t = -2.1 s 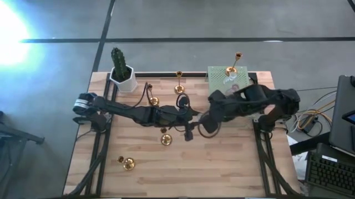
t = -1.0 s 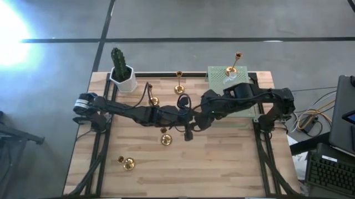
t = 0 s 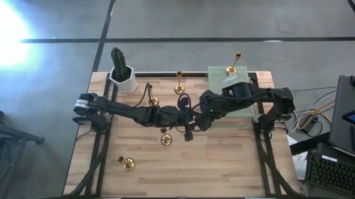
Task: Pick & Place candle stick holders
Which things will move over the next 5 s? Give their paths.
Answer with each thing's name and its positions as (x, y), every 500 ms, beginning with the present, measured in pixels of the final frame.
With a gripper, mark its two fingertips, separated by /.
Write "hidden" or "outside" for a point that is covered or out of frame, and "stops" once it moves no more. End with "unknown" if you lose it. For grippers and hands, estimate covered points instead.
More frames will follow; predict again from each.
clear glass candle holder: hidden hidden hidden hidden (236, 111) (235, 109) (234, 107) stops
robot's left gripper: (203, 114)/(204, 120) (204, 114)/(205, 126) (194, 114)/(193, 128) (170, 108)/(170, 122) (164, 107)/(164, 121) stops
robot's right gripper: (205, 117)/(205, 117) (209, 116)/(209, 116) (221, 111)/(221, 111) (240, 112)/(240, 112) (241, 108)/(241, 108) (240, 106)/(240, 106) (238, 104)/(239, 104) (236, 103)/(236, 103) (237, 101)/(237, 101) stops

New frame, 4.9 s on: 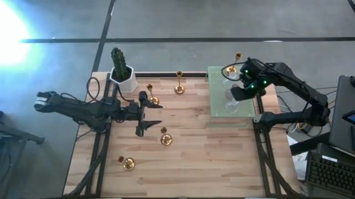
robot's right gripper: (237, 100)/(237, 100) (237, 99)/(237, 99) (237, 98)/(237, 98) (237, 98)/(237, 98) (237, 97)/(237, 97) (237, 96)/(237, 96) (237, 96)/(237, 96) (235, 96)/(240, 95) (235, 96)/(241, 95) (236, 91)/(242, 90) (233, 98)/(236, 95)

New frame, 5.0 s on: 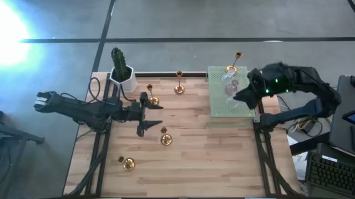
gold candlestick holder: (127, 163) (127, 163) (127, 163) (127, 163) (127, 163) (127, 163) (127, 163) (128, 161) (133, 156) (153, 140) (177, 132)
robot's left gripper: (163, 108)/(163, 121) (152, 117)/(151, 127) (142, 128)/(143, 136) (142, 140)/(143, 148) (131, 149)/(132, 157) (113, 166)/(116, 174) (120, 160)/(123, 168) (126, 155)/(129, 161) (133, 153)/(133, 154) (156, 138)/(156, 140) (180, 127)/(179, 128)
robot's right gripper: (233, 98)/(236, 95) (236, 117)/(237, 114) (238, 126)/(238, 123) (243, 132)/(243, 130) (244, 135)/(244, 133) (241, 132)/(242, 130) (240, 131)/(240, 129) (240, 130)/(240, 128) (239, 128)/(239, 126) (232, 135)/(233, 133) (223, 137)/(224, 134)

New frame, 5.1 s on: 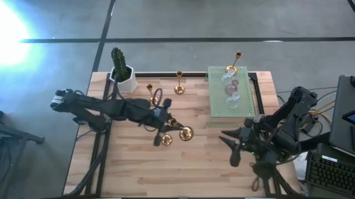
gold candlestick holder: (182, 130) (196, 134) (196, 134) (195, 135) (205, 129) (225, 125) (227, 119) (238, 118) (243, 133) (251, 118) (260, 103)
robot's left gripper: (183, 127)/(183, 128) (198, 131)/(198, 133) (199, 132)/(198, 133) (198, 132)/(198, 134) (193, 126)/(190, 135) (163, 105)/(163, 117) (152, 105)/(151, 116) (154, 109)/(154, 120) (155, 110)/(154, 120) stops
robot's right gripper: (219, 136)/(221, 132) (203, 137)/(207, 128) (194, 138)/(196, 130) (192, 133)/(192, 133) (201, 126)/(202, 126) (223, 122)/(223, 122) (226, 116)/(226, 116) (236, 113)/(236, 112) (239, 136)/(239, 136) (251, 111)/(251, 110) (275, 59)/(275, 59)

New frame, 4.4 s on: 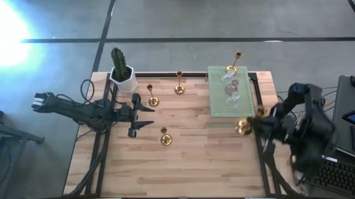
gold candlestick holder: (250, 122) (258, 106) (267, 90) (267, 84) (262, 84) (256, 84) (250, 93) (244, 105) (242, 105) (238, 106) (233, 109)
robot's left gripper: (155, 110)/(154, 121) (155, 111)/(155, 122) (156, 118)/(155, 127) (150, 126)/(148, 134) (144, 128)/(142, 135) stops
robot's right gripper: (248, 120)/(248, 120) (273, 64)/(273, 64) (272, 70)/(272, 70) (262, 99)/(262, 99) (234, 108)/(234, 108) (258, 71)/(258, 71) (245, 89)/(246, 89) (240, 105)/(240, 105) (245, 106)/(245, 106) (234, 103)/(234, 102) (230, 107)/(230, 107)

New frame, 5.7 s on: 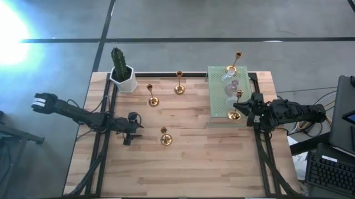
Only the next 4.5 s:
gold candlestick holder: (236, 107) (227, 110) (225, 107) (224, 106) stops
robot's right gripper: (233, 105)/(233, 105) (225, 108)/(225, 108) (223, 105)/(223, 105) (222, 103)/(222, 103) (221, 102)/(221, 102) (221, 101)/(221, 101) (220, 103)/(221, 99) (220, 108)/(223, 99) (228, 109)/(231, 101) (232, 125)/(232, 120)

